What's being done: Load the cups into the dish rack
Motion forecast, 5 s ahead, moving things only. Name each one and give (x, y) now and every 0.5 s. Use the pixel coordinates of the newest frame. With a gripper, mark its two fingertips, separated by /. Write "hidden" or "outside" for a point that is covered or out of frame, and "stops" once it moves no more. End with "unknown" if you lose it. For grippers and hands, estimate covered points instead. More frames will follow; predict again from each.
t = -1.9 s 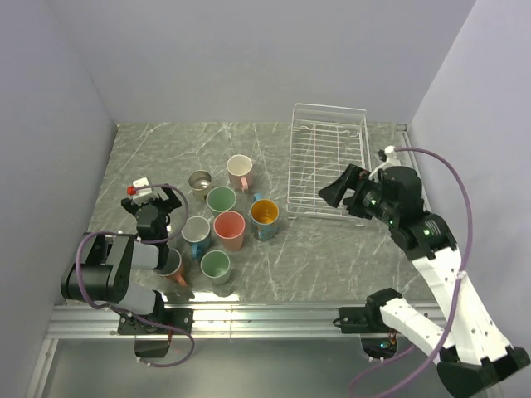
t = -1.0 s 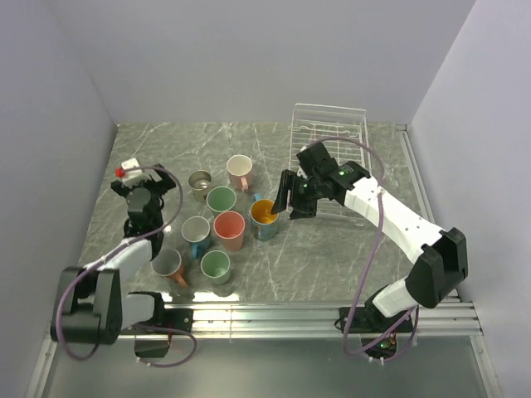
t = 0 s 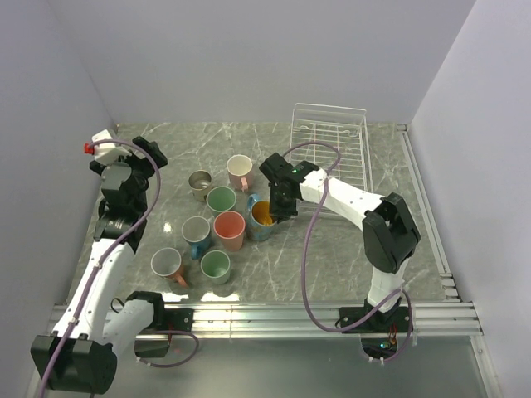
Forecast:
blue butterfly mug: (261, 220) (266, 218) (273, 185) (282, 173) (284, 166) (284, 161) (284, 159) (288, 155) (298, 152) (307, 149) (313, 163)
robot's left gripper: (125, 157)/(153, 142) (132, 132)/(162, 120) (185, 91)/(209, 89) (253, 151)/(253, 155) (258, 161)/(255, 169) (274, 163)/(268, 168) (276, 160)/(268, 164) (278, 154)/(272, 157) (288, 145)/(288, 145) (299, 136)/(306, 131) (310, 145)/(323, 141)
robot's right gripper: (275, 222)/(276, 222) (279, 223)/(280, 223) (289, 191)/(290, 191) (298, 183)/(298, 183) (297, 169)/(297, 170) (295, 170)/(295, 170) (295, 169)/(295, 170) (296, 166)/(297, 167) (302, 165)/(307, 174) (310, 173)/(318, 184) (313, 167)/(320, 178)

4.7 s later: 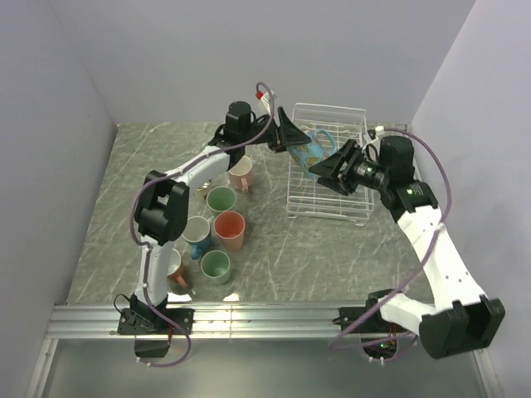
blue butterfly mug: (309, 153) (315, 168) (314, 182) (306, 193) (298, 194) (300, 193) stops
pink faceted mug: (241, 172) (241, 172) (241, 172) (241, 172) (241, 172) (241, 172) (241, 172) (241, 172) (243, 171) (253, 156) (272, 137)
robot's left gripper: (302, 146)/(311, 140) (310, 146)/(326, 145) (307, 172)/(328, 181) (295, 178)/(318, 190) (287, 180)/(312, 191) (280, 148)/(311, 157) (214, 144)/(242, 142) (220, 164)/(237, 163) (230, 174)/(230, 174) (243, 158)/(244, 158) (262, 130)/(263, 130)
robot's right gripper: (311, 168)/(318, 179) (316, 170)/(324, 179) (334, 168)/(342, 178) (336, 179)/(345, 188) (333, 185)/(343, 193) (331, 192)/(340, 200) (331, 194)/(341, 202) (330, 194)/(340, 202) (329, 191)/(339, 199) (328, 174)/(339, 181) (304, 159)/(312, 171)

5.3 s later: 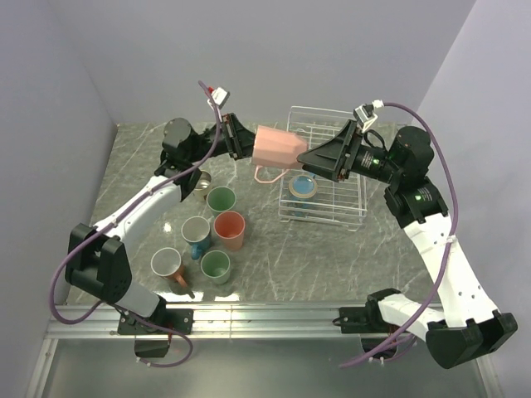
pink faceted mug: (279, 151) (289, 154) (296, 161) (312, 163) (352, 159) (349, 170) (336, 184) (330, 193) stops
robot's left gripper: (275, 145)/(275, 144) (288, 149)/(288, 149) (298, 156)/(298, 156) (290, 162)/(297, 162) (234, 161)/(252, 159) (235, 169)/(252, 168) (232, 178)/(248, 177) (231, 177)/(247, 176) (232, 178)/(248, 177) (232, 180)/(247, 179) (229, 181)/(245, 179)
robot's right gripper: (298, 156)/(302, 164) (298, 159)/(301, 165) (297, 159)/(301, 165) (297, 160)/(305, 169) (345, 152)/(371, 162) (339, 160)/(365, 166) (322, 173)/(345, 180) (320, 187)/(343, 195) (320, 188)/(343, 195) (318, 191)/(344, 198) (318, 175)/(345, 184)

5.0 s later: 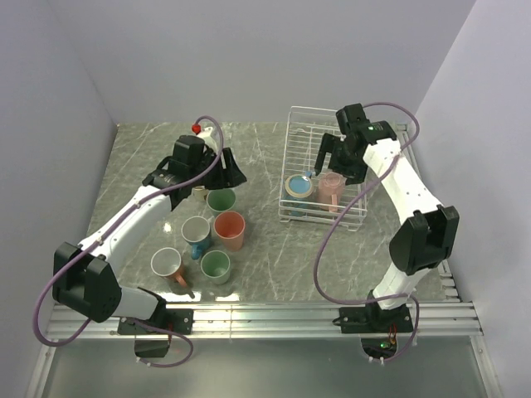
tall green cup: (222, 206) (222, 206) (222, 206) (222, 206) (222, 206) (226, 191) (251, 145) (255, 141) (260, 148) (264, 157) (282, 142)
robot's left gripper: (229, 180)/(245, 178) (227, 180)/(243, 178) (222, 179)/(239, 177) (210, 188)/(227, 186) (204, 197)/(217, 196) (212, 191)/(212, 191) (235, 133)/(235, 133) (234, 140)/(234, 140) (245, 148)/(245, 148) (250, 149)/(250, 147) (221, 161)/(230, 152)
robot's right gripper: (318, 175)/(345, 183) (349, 173)/(357, 177) (341, 189)/(347, 191) (338, 188)/(353, 192) (331, 187)/(354, 190) (336, 183)/(360, 186) (286, 141)/(302, 150) (282, 135)/(284, 149) (286, 139)/(285, 149) (287, 144)/(287, 153) (304, 125)/(306, 136)

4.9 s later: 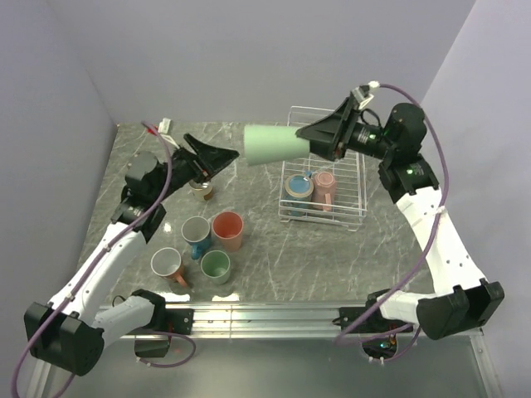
tall green cup: (277, 143) (311, 132) (309, 143) (309, 159) (299, 159) stops
cream and brown metal cup: (201, 185) (201, 185) (201, 185) (201, 185) (201, 185) (201, 185) (201, 185) (201, 185) (201, 185) (206, 179) (226, 132)
robot's left gripper: (229, 160)/(237, 151) (198, 180)/(217, 171) (196, 192)/(215, 187) (192, 204)/(212, 197) (194, 192)/(213, 185) (189, 197)/(209, 191) (185, 195)/(206, 189) (179, 184)/(199, 177) (184, 187)/(198, 182) (195, 179)/(195, 179) (218, 132)/(218, 132)
robot's right gripper: (298, 131)/(300, 142) (325, 103)/(341, 116) (297, 137)/(316, 143) (303, 149)/(322, 152) (294, 147)/(312, 151) (292, 146)/(311, 149) (279, 150)/(304, 153) (286, 142)/(313, 146) (310, 127)/(339, 134) (316, 139)/(344, 146) (292, 122)/(309, 136)

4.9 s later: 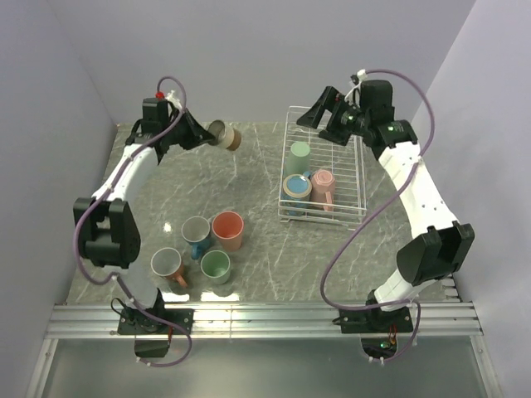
cream and brown metal cup: (224, 135) (240, 115) (251, 107) (255, 106) (252, 112) (269, 108) (302, 122) (337, 160) (350, 191) (347, 200) (348, 200)
robot's left gripper: (214, 138)/(214, 138) (234, 108)/(234, 108) (245, 110)/(245, 110) (253, 111)/(253, 111) (258, 123)/(257, 119) (250, 134)/(251, 127) (235, 143)/(238, 136) (230, 153)/(235, 147) (230, 156)/(235, 150) (229, 158)/(234, 152) (219, 161)/(226, 156)
robot's right gripper: (298, 122)/(317, 134) (275, 108)/(275, 126) (266, 100)/(263, 115) (263, 106)/(262, 117) (260, 110)/(260, 120) (267, 113)/(268, 123) (302, 114)/(312, 124) (340, 170)/(359, 179) (347, 184)/(367, 192) (339, 197)/(358, 204) (339, 192)/(364, 200)

